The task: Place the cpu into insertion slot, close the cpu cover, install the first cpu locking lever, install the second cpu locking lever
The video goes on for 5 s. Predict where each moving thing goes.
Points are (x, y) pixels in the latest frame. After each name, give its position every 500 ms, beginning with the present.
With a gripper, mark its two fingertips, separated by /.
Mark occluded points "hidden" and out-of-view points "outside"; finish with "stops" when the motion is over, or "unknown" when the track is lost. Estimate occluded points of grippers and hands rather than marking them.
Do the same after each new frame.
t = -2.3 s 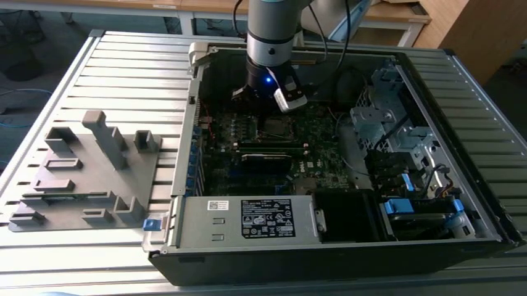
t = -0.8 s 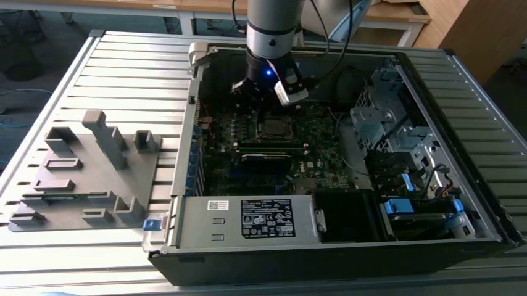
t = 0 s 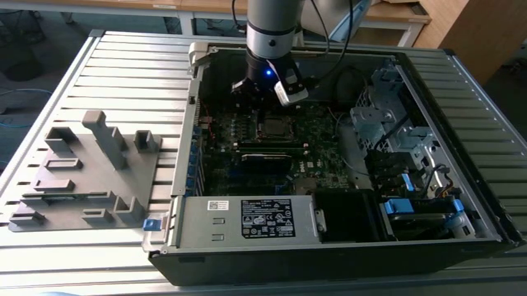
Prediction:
gripper: (264, 121)/(264, 121) (266, 121)/(266, 121) (270, 121)/(270, 121) (273, 121)/(273, 121) (274, 121)/(274, 121) (275, 121)/(274, 121) (275, 121)/(275, 121) stops

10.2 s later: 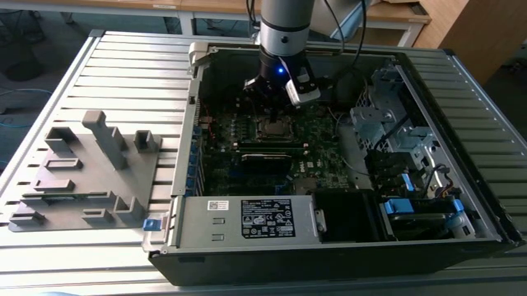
gripper: (276, 120)/(276, 120) (276, 120)/(276, 120) (276, 119)/(276, 119) (276, 118)/(276, 118) (276, 118)/(275, 118) (272, 119)/(272, 119) (271, 119)/(271, 119) (271, 118)/(271, 118) (270, 118)/(270, 118) (265, 118)/(265, 118) (262, 118)/(262, 118)

